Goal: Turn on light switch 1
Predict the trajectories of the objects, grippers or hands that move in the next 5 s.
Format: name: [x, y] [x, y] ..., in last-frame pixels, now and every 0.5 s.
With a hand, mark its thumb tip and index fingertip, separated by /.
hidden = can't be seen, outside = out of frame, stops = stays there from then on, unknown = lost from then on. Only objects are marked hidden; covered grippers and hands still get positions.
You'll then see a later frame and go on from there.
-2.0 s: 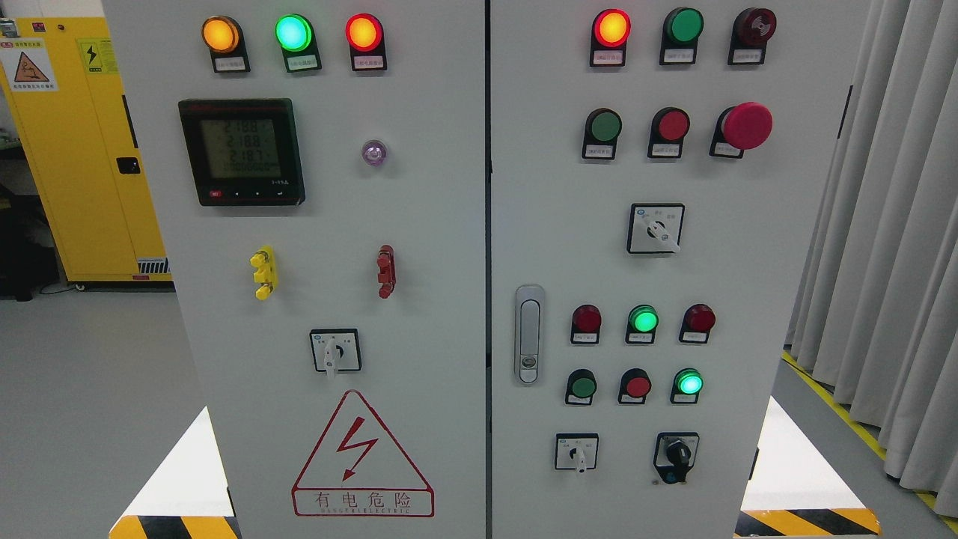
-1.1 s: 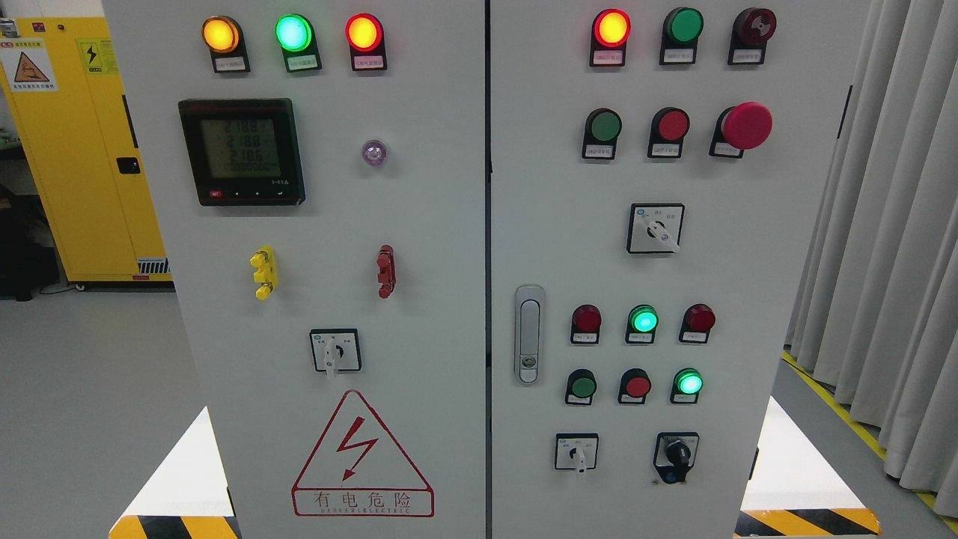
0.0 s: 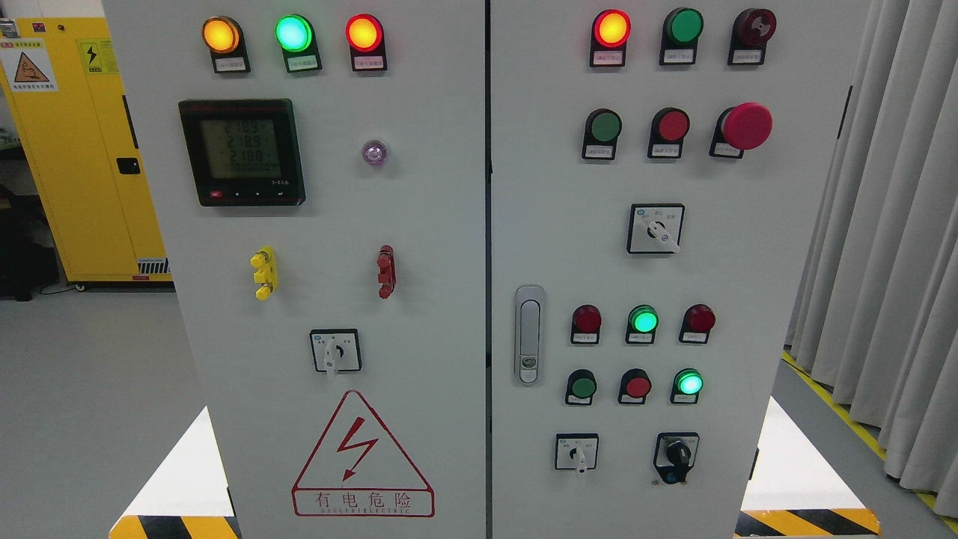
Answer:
grey robot hand: outside outside outside outside outside outside outside [294, 496]/[279, 507] [307, 467]/[289, 480] [309, 444]/[291, 458] [311, 421]/[294, 436]

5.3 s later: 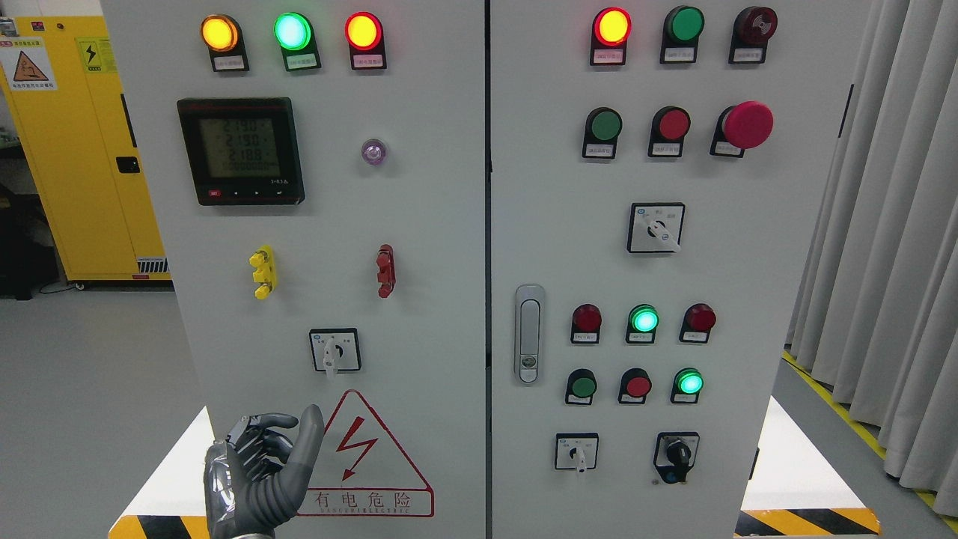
grey robot hand: [313, 407]/[295, 422] [315, 396]/[297, 411] [317, 386]/[299, 402] [320, 379]/[301, 394] [326, 373]/[305, 386] [332, 364]/[310, 380] [336, 361]/[313, 377] [339, 358]/[316, 375] [340, 356]/[319, 373] stops

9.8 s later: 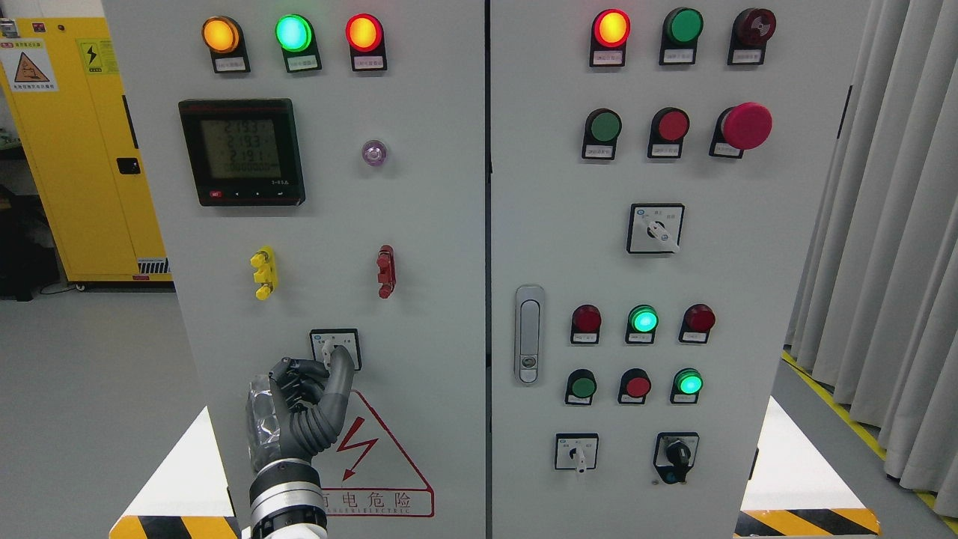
grey robot hand: [340, 349]/[325, 368] [340, 347]/[325, 368] [338, 347]/[325, 368] [337, 346]/[325, 368] [337, 346]/[325, 367] [337, 344]/[323, 365] [335, 344]/[320, 361] [335, 344]/[321, 365] [341, 345]/[327, 370] [353, 346]/[335, 374] [343, 385]/[328, 410]

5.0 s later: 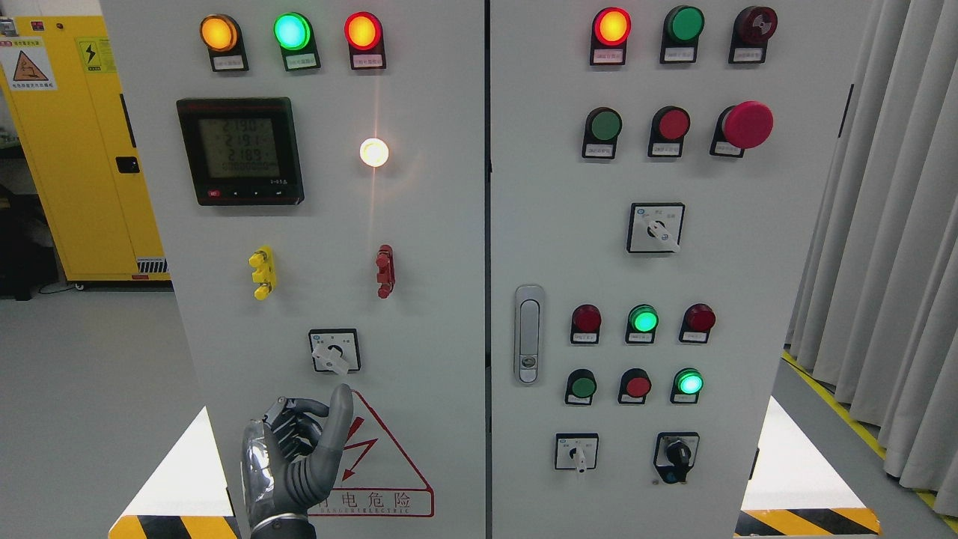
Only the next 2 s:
robot's left hand: [323, 418] outside outside outside outside

